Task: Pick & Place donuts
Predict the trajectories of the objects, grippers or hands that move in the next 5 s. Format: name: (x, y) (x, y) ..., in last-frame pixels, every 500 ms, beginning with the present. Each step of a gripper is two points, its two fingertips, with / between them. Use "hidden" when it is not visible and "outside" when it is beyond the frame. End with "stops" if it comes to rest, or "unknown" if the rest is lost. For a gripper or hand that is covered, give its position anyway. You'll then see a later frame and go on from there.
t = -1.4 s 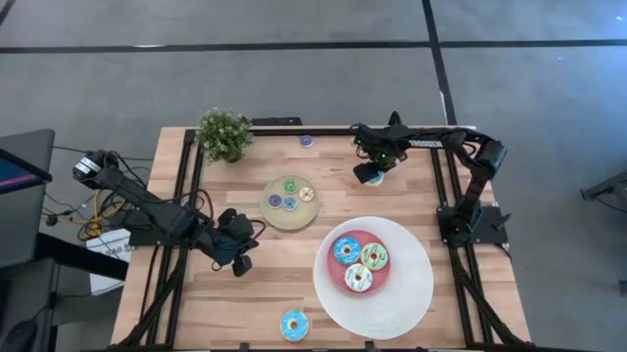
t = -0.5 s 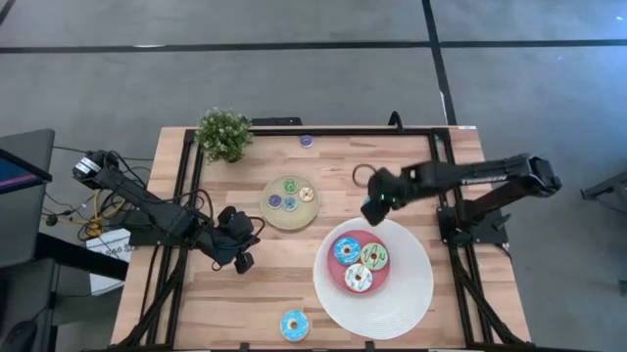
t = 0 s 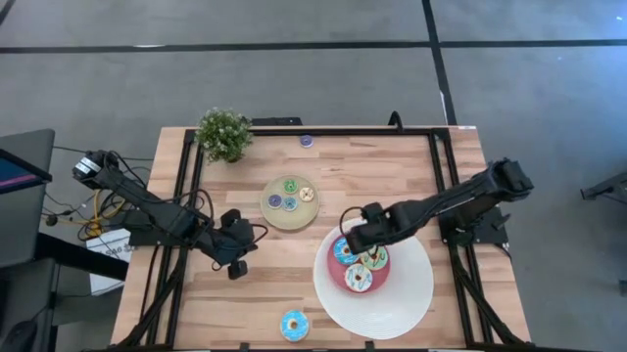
robot's left gripper: (257, 249)/(257, 249) (257, 250)/(257, 250) (258, 249)/(258, 249) (270, 241)/(271, 242) (289, 192)/(296, 201) (302, 158)/(317, 165) (299, 141)/(316, 144) (302, 142)/(318, 142) (300, 142)/(316, 139) stops
robot's right gripper: (364, 239)/(373, 236) (359, 250)/(369, 245) (361, 245)/(376, 238) (370, 240)/(381, 229) (400, 237)/(407, 224) (407, 226)/(413, 216) (404, 215)/(413, 207) stops

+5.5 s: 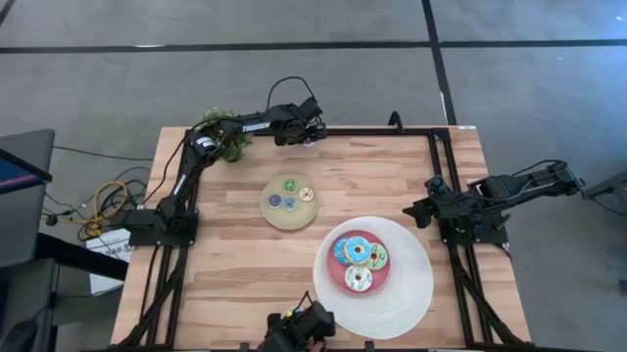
small purple donut: (308, 140) (308, 143) (308, 146) (310, 155) (308, 164) hidden hidden hidden hidden hidden (302, 211)
robot's left gripper: (301, 140)/(311, 139) (303, 141)/(312, 140) (303, 146)/(312, 145) (303, 154)/(312, 154) (295, 165)/(305, 167) (295, 191)/(304, 195) (293, 206)/(303, 209) (299, 210)/(309, 212) (298, 210)/(309, 212) (298, 206)/(314, 210) (333, 198)/(340, 210)

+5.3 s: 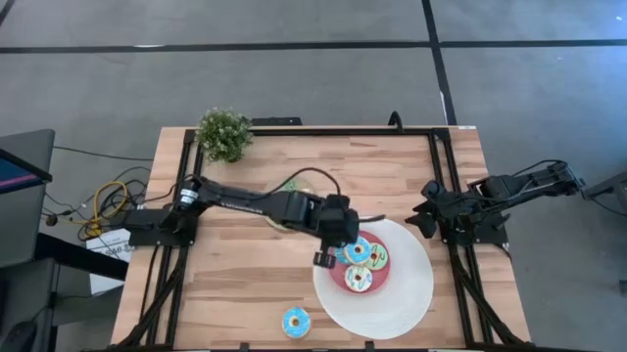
robot's left gripper: (345, 235)/(345, 236) (318, 258)/(318, 258) (280, 278)/(280, 278) (274, 289)/(274, 290) (292, 276)/(292, 290) (300, 296)/(304, 312) (290, 305)/(296, 320) (289, 305)/(295, 320) (288, 308)/(294, 322) (289, 312)/(293, 320) (328, 302)/(333, 310)
robot's right gripper: (406, 220)/(413, 210) (393, 214)/(398, 208) (344, 248)/(349, 235) (380, 298)/(388, 282) (410, 309)/(419, 293) (439, 315)/(447, 299) (444, 316)/(451, 299) (443, 316)/(449, 299) stops

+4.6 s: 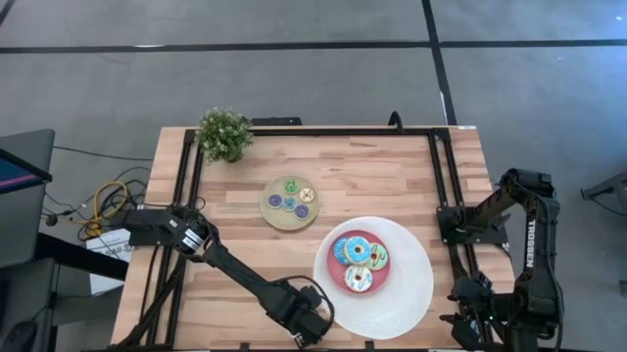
blue frosted donut: hidden hidden (361, 256) (359, 264) (359, 267) (358, 275) stops
robot's left gripper: (292, 313)/(296, 321) (340, 296)/(345, 304) (350, 263)/(356, 269) (350, 269)/(358, 277) (350, 267)/(360, 276) (351, 265)/(361, 274) (347, 256)/(356, 267) (346, 272)/(346, 274) (321, 246)/(321, 246) (280, 212)/(280, 212) (255, 215)/(255, 215)
robot's right gripper: (442, 316)/(448, 298) (439, 315)/(444, 297) (438, 315)/(443, 297) (438, 314)/(444, 297) (438, 314)/(444, 297) (438, 314)/(444, 297) (438, 314)/(444, 297) (422, 295)/(428, 277) (382, 246)/(383, 245) (357, 225)/(357, 225) (351, 217)/(351, 217)

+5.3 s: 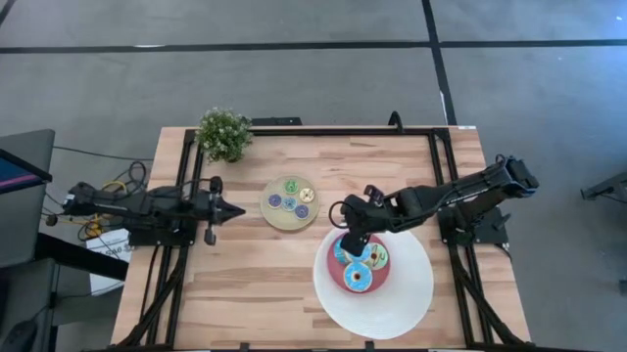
robot's right gripper: (345, 219)/(345, 219) (338, 218)/(338, 218) (339, 219)/(339, 219) (359, 221)/(359, 221) (380, 218)/(380, 218) (392, 209)/(392, 209) (394, 215)/(394, 215) stops

